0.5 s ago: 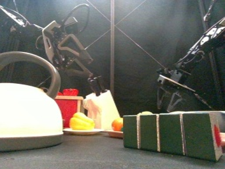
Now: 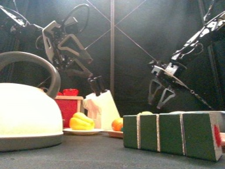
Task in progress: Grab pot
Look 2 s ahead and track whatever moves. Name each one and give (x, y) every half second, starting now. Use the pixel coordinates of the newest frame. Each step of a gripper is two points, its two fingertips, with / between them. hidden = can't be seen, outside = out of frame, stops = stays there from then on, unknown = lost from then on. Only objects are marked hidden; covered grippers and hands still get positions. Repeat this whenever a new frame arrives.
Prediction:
robot's left gripper: (87, 70)/(84, 57) (87, 73)/(84, 60) (87, 75)/(85, 63) stops
robot's right gripper: (149, 98)/(160, 105) (141, 103)/(152, 107) (142, 109)/(153, 111) (142, 112)/(152, 114) (143, 112)/(151, 114)

